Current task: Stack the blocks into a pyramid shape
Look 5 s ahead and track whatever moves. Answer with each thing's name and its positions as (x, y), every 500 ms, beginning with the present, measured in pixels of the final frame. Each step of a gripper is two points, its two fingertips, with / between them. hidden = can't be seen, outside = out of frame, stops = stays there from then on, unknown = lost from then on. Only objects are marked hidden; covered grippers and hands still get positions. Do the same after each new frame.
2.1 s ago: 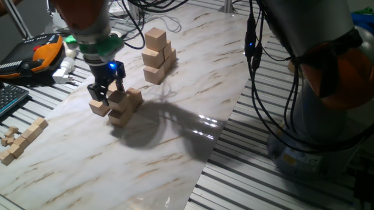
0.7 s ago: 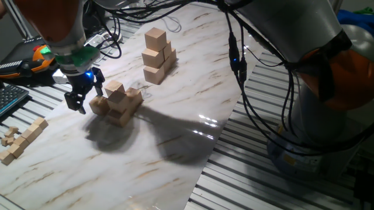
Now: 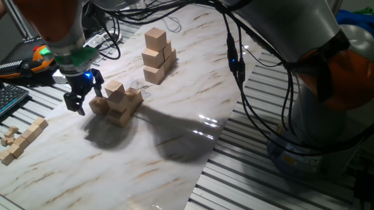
wooden cube: (99, 106) (99, 106) (99, 106) (99, 106) (99, 106) (99, 106) (99, 106) (100, 105) (100, 103) (98, 99) (99, 92)
gripper: (81, 112)/(98, 95) (82, 112)/(97, 97) (83, 111)/(97, 99) (81, 106)/(96, 92) (84, 104)/(96, 90) (87, 105)/(99, 92) (88, 107)/(100, 94) (90, 108)/(102, 95) (91, 109)/(103, 96) (93, 103)/(100, 95) (91, 93)/(101, 85)

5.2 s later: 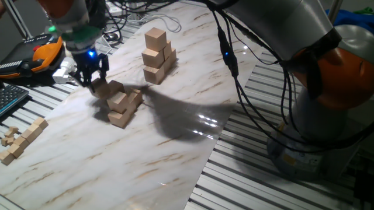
wooden cube: (100, 89) (104, 80) (111, 75) (117, 73) (120, 74) (123, 76) (123, 77) (123, 79) (123, 82) (124, 85) (125, 87)
gripper: (92, 90)/(102, 83) (96, 81)/(108, 75) (102, 76)/(115, 71) (110, 73)/(123, 69) (113, 73)/(126, 70) (116, 74)/(129, 72) (115, 76)/(129, 77) (117, 76)/(129, 78) (117, 77)/(128, 80) (119, 80)/(129, 84) (119, 83)/(130, 86)

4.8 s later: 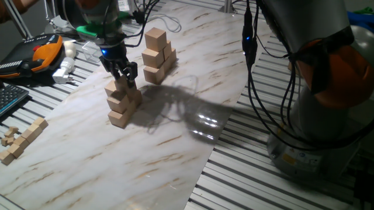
gripper: (120, 82)/(130, 85) (119, 86)/(130, 89) (120, 86)/(131, 90) (120, 88)/(131, 91) (120, 89)/(131, 92) (121, 89)/(131, 93) (120, 89)/(131, 93) (120, 89)/(131, 93) (118, 88)/(130, 93) (116, 86)/(131, 91) (112, 82)/(127, 87)

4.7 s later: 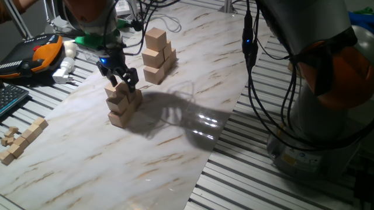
gripper: (116, 85)/(131, 90) (111, 81)/(127, 86) (107, 75)/(125, 78) (103, 74)/(123, 76) (102, 73)/(122, 72) (99, 75)/(119, 70) (93, 76)/(118, 67) (92, 79)/(114, 69) (93, 83)/(111, 72) (98, 84)/(111, 73) (102, 88)/(113, 76)

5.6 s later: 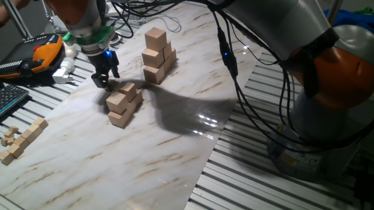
wooden cube: (115, 90) (115, 90) (113, 89) (109, 87) (107, 85) (106, 81) (108, 79) (110, 79) (114, 80) (115, 82) (118, 84)
gripper: (108, 90)/(116, 78) (110, 91)/(115, 82) (107, 93)/(117, 81) (107, 93)/(113, 85) (100, 85)/(108, 78) (99, 81)/(108, 74) (101, 78)/(111, 72) (104, 78)/(114, 71) (107, 80)/(116, 73) (110, 82)/(118, 74) (112, 85)/(120, 76)

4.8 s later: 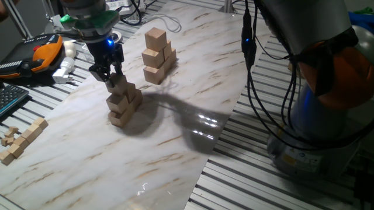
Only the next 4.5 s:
gripper: (111, 84)/(119, 76) (113, 86)/(121, 77) (113, 86)/(121, 77) (113, 87)/(121, 77) (113, 87)/(121, 77) (110, 88)/(122, 74) (109, 86)/(121, 72) (114, 77)/(122, 67) (121, 70)/(124, 66) (122, 68)/(122, 68)

